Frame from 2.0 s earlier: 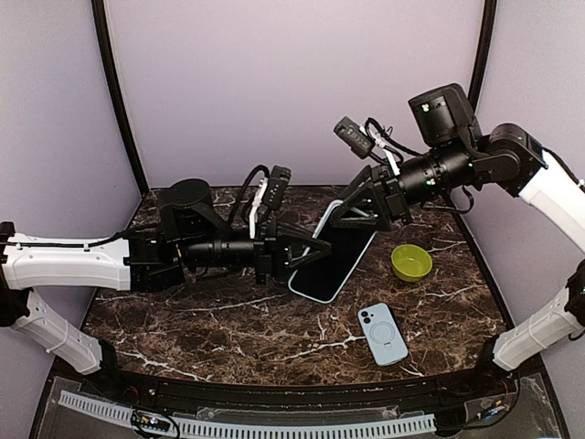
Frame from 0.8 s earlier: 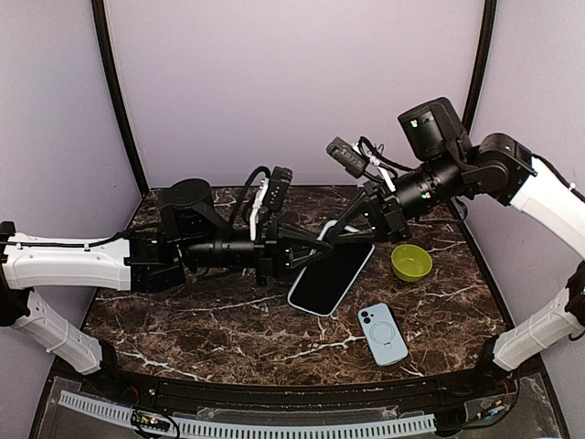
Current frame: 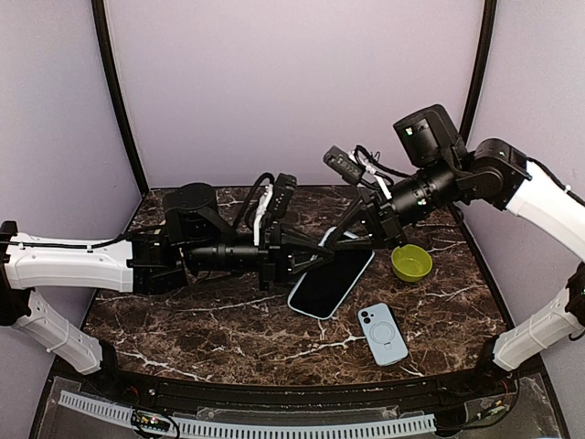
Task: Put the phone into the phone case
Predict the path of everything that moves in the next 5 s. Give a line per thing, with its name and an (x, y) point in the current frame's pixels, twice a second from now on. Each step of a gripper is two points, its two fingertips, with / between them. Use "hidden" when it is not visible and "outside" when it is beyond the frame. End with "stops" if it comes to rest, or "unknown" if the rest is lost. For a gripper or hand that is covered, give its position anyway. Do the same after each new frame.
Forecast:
phone in light blue case: (331, 273) (319, 285) (291, 309) (275, 322) (270, 325) stops
light blue phone case with ring: (382, 334) (382, 334) (382, 334) (382, 334) (382, 334) (382, 334) (382, 334) (381, 334) (367, 341) (360, 349) (355, 355)
left gripper: (335, 255)/(330, 251) (321, 268)/(317, 263) (288, 292)/(284, 287) (270, 305)/(267, 298) (268, 307)/(264, 298) (265, 299)/(264, 285) (262, 288)/(266, 269) (265, 296)/(270, 278) (293, 309)/(301, 295) (322, 340)/(329, 325) (336, 362)/(341, 346)
right gripper: (326, 248)/(330, 241) (326, 252)/(329, 242) (329, 261)/(334, 251) (330, 265)/(336, 255) (329, 264)/(335, 254) (345, 280)/(346, 264) (367, 305)/(360, 282) (366, 334)/(360, 311) (353, 335)/(349, 315) (347, 340)/(343, 322) (347, 345)/(343, 327)

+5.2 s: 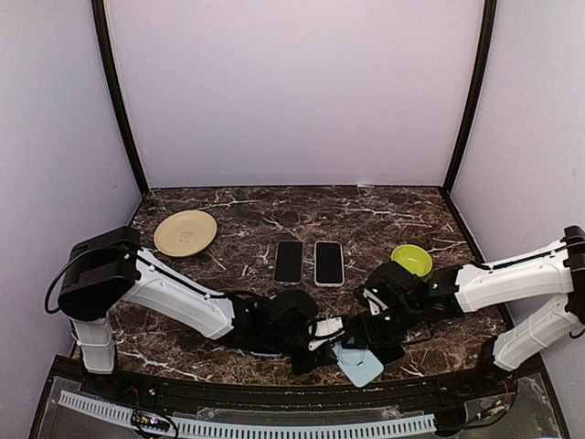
light blue phone case with ring: (353, 357) (344, 355) (344, 355) (343, 356) (325, 341) (314, 335) (311, 339) (305, 338) (306, 312) (301, 309) (307, 316)
left gripper: (336, 361)/(341, 348) (303, 346)/(310, 331) (284, 309)/(295, 295) (275, 309)/(289, 294) (271, 283)/(260, 254) (277, 318)/(278, 282) (279, 326)/(284, 303) (279, 312)/(284, 304) (279, 302)/(278, 296) (275, 300)/(273, 294) (267, 302)/(273, 294)
right gripper: (346, 346)/(344, 328) (337, 342)/(335, 324) (326, 353)/(310, 334) (327, 356)/(309, 335) (304, 348)/(307, 335) (301, 345)/(295, 315) (300, 349)/(292, 313) (301, 341)/(295, 309) (320, 305)/(313, 293) (311, 308)/(307, 300) (313, 316)/(313, 311)

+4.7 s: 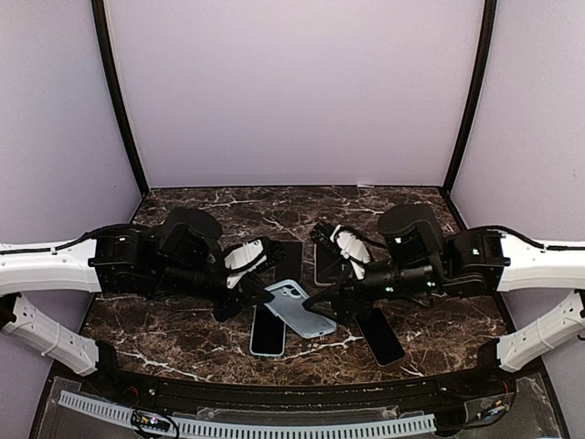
light blue phone case with ring: (299, 308) (312, 321) (323, 332) (327, 337) (327, 338) (327, 338) (327, 338) (327, 338) (327, 339) (327, 343) (325, 345)
black phone: (380, 336) (380, 336) (380, 336) (380, 336) (380, 336) (380, 335) (363, 329) (339, 328) (327, 336) (327, 340) (325, 344)
left gripper: (273, 299)/(271, 294) (263, 304)/(274, 294) (254, 309)/(272, 297) (250, 311)/(269, 299) (249, 311)/(268, 298) (248, 315)/(266, 302) (246, 324)/(264, 311) (243, 329)/(263, 314) stops
right gripper: (307, 309)/(304, 303) (317, 322)/(319, 316) (325, 330)/(327, 324) (341, 333)/(338, 320) (365, 334)/(354, 312) (366, 336)/(372, 319) (350, 332)/(378, 326) (323, 334)/(357, 333) (310, 343)/(347, 343) (308, 347)/(347, 347) (305, 349)/(346, 348)

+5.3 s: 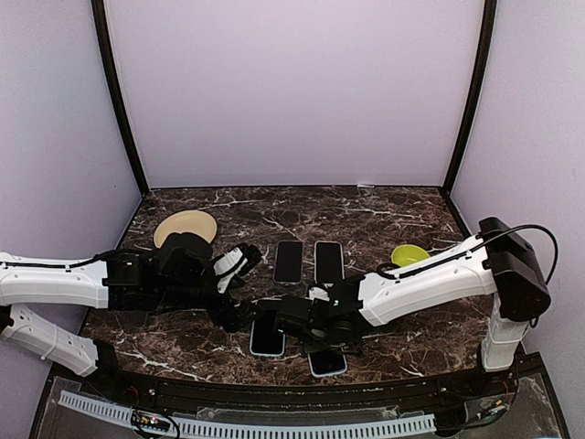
light blue phone case with ring: (324, 346) (325, 346) (325, 347) (325, 347) (325, 347) (325, 347) (324, 348) (321, 333) (301, 280) stops
black phone: (324, 345) (325, 345) (325, 346) (325, 346) (325, 346) (325, 346) (324, 347) (321, 332) (301, 280) stops
left gripper: (239, 327)/(259, 313) (240, 328)/(260, 313) (240, 328)/(261, 314) (241, 328)/(261, 314) (241, 329)/(261, 315) (241, 330)/(261, 315) (241, 330)/(261, 316) (248, 325)/(268, 310) (275, 282)/(279, 268) (287, 268)/(287, 260) (292, 264)/(290, 258)
right gripper: (305, 350)/(346, 348) (307, 354)/(351, 348) (309, 359)/(355, 350) (307, 366)/(356, 356) (304, 361)/(353, 352) (305, 364)/(351, 357) (306, 366)/(351, 359) (305, 351)/(346, 348) (289, 306)/(322, 301) stops

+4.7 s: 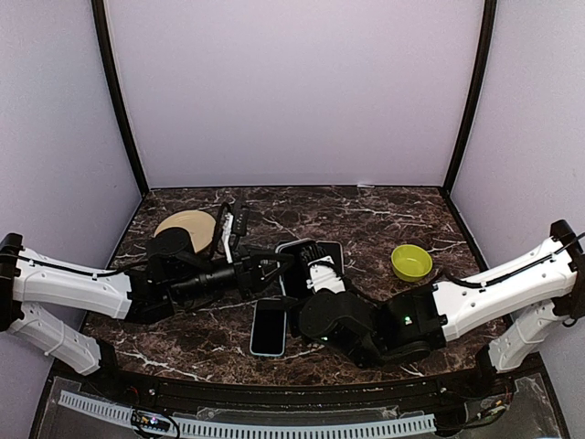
light blue phone case with ring: (299, 275) (296, 283) (291, 297) (288, 308) (286, 305) (284, 297) (283, 290) (301, 302) (320, 316) (330, 326) (331, 330)
black phone: (299, 276) (296, 284) (291, 299) (288, 309) (286, 306) (284, 298) (283, 291) (301, 303) (320, 317) (330, 326) (331, 330)
left gripper: (292, 262)/(291, 257) (289, 269)/(286, 264) (283, 283)/(279, 278) (280, 294)/(276, 288) (280, 305)/(276, 300) (279, 310)/(275, 305) (278, 304)/(274, 299) (272, 311)/(278, 301) (265, 318)/(280, 303) (260, 322)/(281, 305) (258, 325)/(277, 307)
right gripper: (287, 303)/(320, 298) (293, 307)/(319, 300) (302, 306)/(318, 289) (301, 298)/(310, 283) (298, 290)/(303, 285) (298, 293)/(304, 288) (300, 308)/(305, 302) (312, 315)/(317, 309) (327, 322)/(332, 317) (335, 327)/(340, 321) (334, 321)/(340, 307)

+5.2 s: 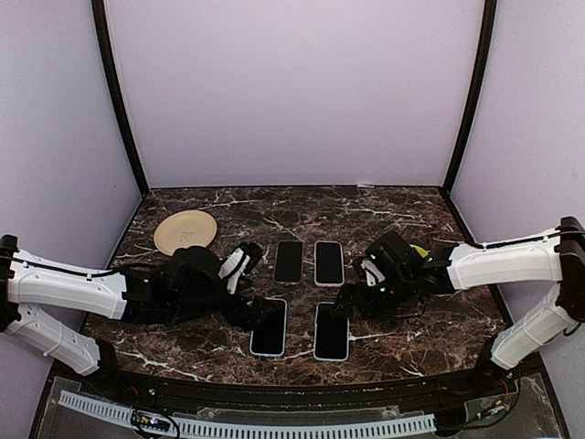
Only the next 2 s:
left gripper: (256, 327)/(275, 308) (289, 271)/(305, 250) (237, 218)/(242, 197) (166, 235)/(166, 213) (161, 261)/(159, 240)
right gripper: (333, 314)/(340, 293) (367, 229)/(373, 212) (443, 199)/(448, 184) (457, 248)/(462, 228) (456, 255)/(460, 237)

